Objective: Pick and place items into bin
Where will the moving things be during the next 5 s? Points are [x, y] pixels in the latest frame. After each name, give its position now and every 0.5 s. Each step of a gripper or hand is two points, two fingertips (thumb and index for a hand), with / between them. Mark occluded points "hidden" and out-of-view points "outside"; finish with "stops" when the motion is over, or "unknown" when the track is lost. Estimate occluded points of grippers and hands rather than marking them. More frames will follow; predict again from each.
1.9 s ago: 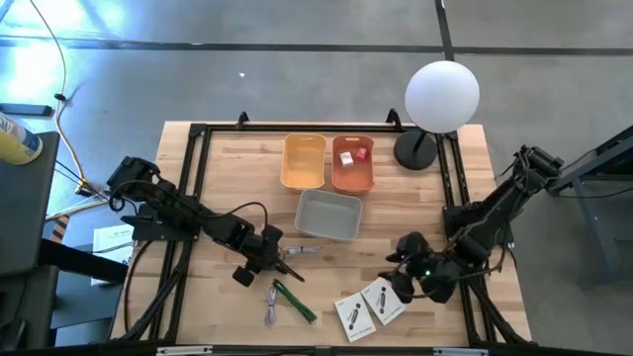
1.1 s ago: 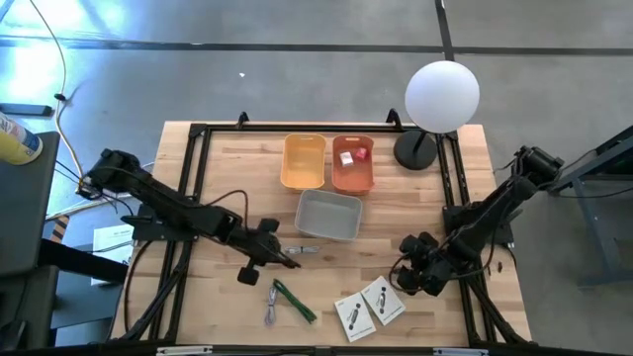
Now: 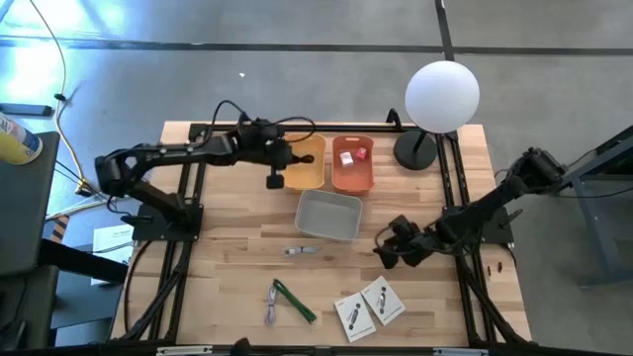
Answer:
grey bundled cable: [302, 250] [302, 250] [302, 250] [302, 250] [302, 250] [302, 250] [302, 250] [302, 250] [302, 251] [301, 213] [301, 176]
robot's left gripper: [298, 161]/[298, 161] [303, 155]/[303, 159] [312, 148]/[311, 160] [299, 204]/[295, 212] [295, 233]/[293, 242] [295, 240]/[294, 250] [294, 248]/[292, 262] [292, 251]/[291, 261] [291, 257]/[291, 259] [298, 243]/[298, 244] [293, 181]/[293, 181]
robot's right gripper: [375, 250]/[383, 243] [370, 244]/[379, 238] [384, 251]/[392, 241] [385, 245]/[393, 234] [390, 235]/[396, 222] [396, 228]/[402, 215] [396, 226]/[402, 214] stops

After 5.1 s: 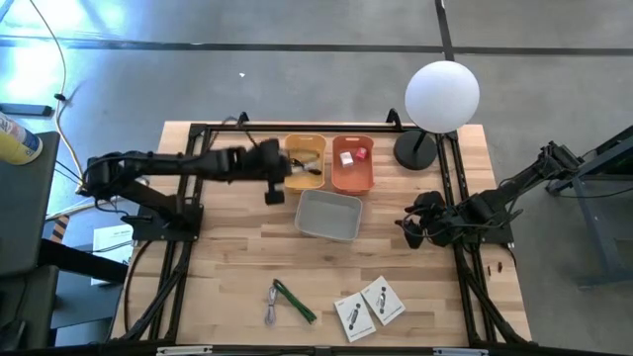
grey bundled cable: [301, 168] [301, 147] [302, 145] [304, 143] [301, 153] stops
robot's left gripper: [292, 171]/[292, 171] [290, 151]/[290, 151] [294, 144]/[294, 144] [294, 144]/[294, 145] [299, 147]/[298, 155] [299, 178]/[294, 188] [293, 241]/[284, 250] [297, 276]/[289, 285] [301, 292]/[292, 301] [297, 295]/[289, 304] [291, 291]/[287, 296]
robot's right gripper: [396, 221]/[404, 210] [394, 211]/[404, 203] [390, 203]/[400, 197] [390, 205]/[400, 198] [385, 211]/[395, 203] [386, 216]/[395, 207] [387, 217]/[396, 207] [388, 232]/[394, 220] [390, 239]/[394, 225] [393, 243]/[397, 229] [394, 244]/[398, 230]

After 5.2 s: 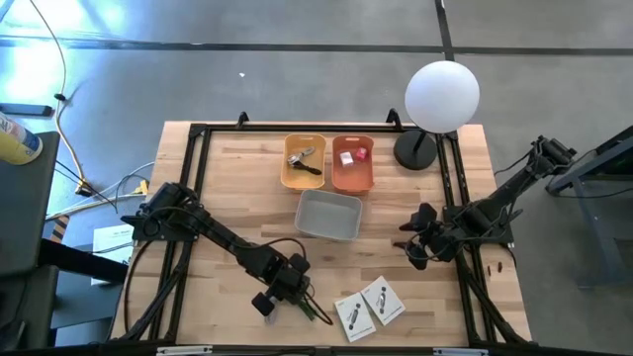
green bundled cable: [296, 300] [318, 295] [334, 245] [322, 156] [311, 141] [309, 149] [308, 157] [307, 163] stops
robot's left gripper: [289, 293]/[288, 294] [309, 287]/[309, 288] [323, 236]/[323, 237] [305, 167]/[305, 167] [296, 149]/[296, 149] [295, 162]/[295, 162] [298, 159]/[298, 160] [297, 157]/[303, 164] [303, 160]/[302, 173] [300, 214]/[291, 225] [273, 256]/[264, 265]
robot's right gripper: [394, 244]/[398, 230] [394, 242]/[398, 228] [395, 244]/[399, 230] [395, 241]/[400, 228] [393, 234]/[399, 222] [393, 236]/[399, 223] [395, 235]/[400, 223] [394, 235]/[400, 223] [394, 235]/[400, 222] [392, 224]/[400, 213] [392, 223]/[399, 211]

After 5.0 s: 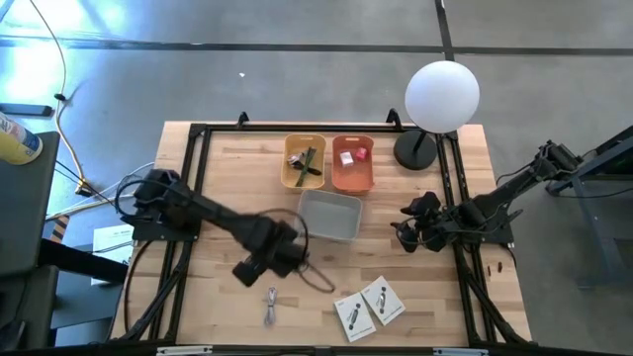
grey bundled cable: [271, 307] [271, 307] hidden hidden hidden hidden hidden hidden hidden hidden [311, 132]
robot's left gripper: [273, 256]/[264, 265] [269, 290]/[263, 302] [262, 290]/[263, 302] [260, 305]/[268, 313] [265, 302]/[273, 310] [266, 303]/[274, 311] [272, 302]/[273, 303] [283, 286]/[283, 286] [308, 254]/[308, 254] [308, 170]/[308, 170] [303, 136]/[303, 136]
robot's right gripper: [392, 223]/[399, 211] [392, 226]/[399, 212] [394, 235]/[399, 222] [398, 242]/[399, 227] [401, 245]/[400, 229] [400, 244]/[399, 228] [397, 244]/[397, 228] [397, 246]/[396, 230] [398, 247]/[396, 231] [395, 246]/[395, 230] [385, 223]/[391, 212]

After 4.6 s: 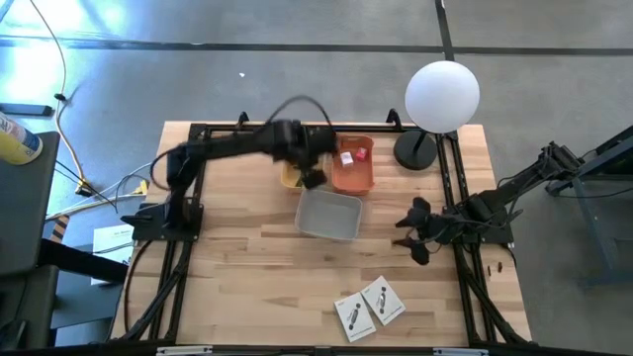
grey bundled cable: hidden [311, 135] [314, 151] [313, 163] hidden [313, 164] stops
white flash drive package: [383, 301] [383, 301] [383, 301] [383, 301] [383, 301] [383, 301] [383, 301] [383, 301] [383, 301] [380, 294] [376, 282]
hand on the left: outside outside outside outside outside [599, 51]/[592, 65] [580, 45]/[568, 56] [578, 75]/[567, 87] [582, 127]/[575, 138] outside outside
robot's left gripper: [310, 158]/[310, 158] [302, 139]/[303, 140] [304, 152]/[306, 154] [307, 148]/[313, 156] [333, 164]/[332, 177] [340, 232]/[334, 243] [355, 270]/[352, 283] [348, 266]/[346, 278] [340, 256]/[339, 267] [336, 254]/[335, 265] [327, 253]/[327, 264]
robot's right gripper: [393, 242]/[394, 227] [384, 219]/[391, 208] [383, 214]/[390, 203] [383, 223]/[388, 212] [387, 232]/[391, 219] [394, 238]/[397, 225] [402, 252]/[400, 237] [404, 282]/[396, 267] [391, 314]/[384, 299] [380, 313]/[377, 297] [372, 289]/[374, 275]

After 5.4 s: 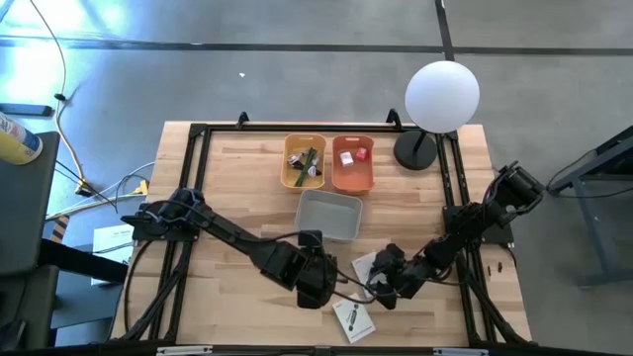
white flash drive package: [372, 273] [374, 261] stops
robot's left gripper: [324, 260]/[324, 272] [325, 262]/[325, 274] [337, 265]/[337, 277] [352, 271]/[354, 282] [349, 269]/[351, 280] [348, 262]/[350, 272] [352, 262]/[355, 272] stops
robot's right gripper: [367, 282]/[372, 269] [378, 265]/[382, 250] [387, 254]/[395, 242] [393, 257]/[397, 243] [397, 267]/[402, 255] [392, 261]/[400, 253] [389, 261]/[396, 257] [387, 257]/[395, 254] [385, 256]/[393, 252] [383, 254]/[391, 251] [376, 257]/[384, 252]

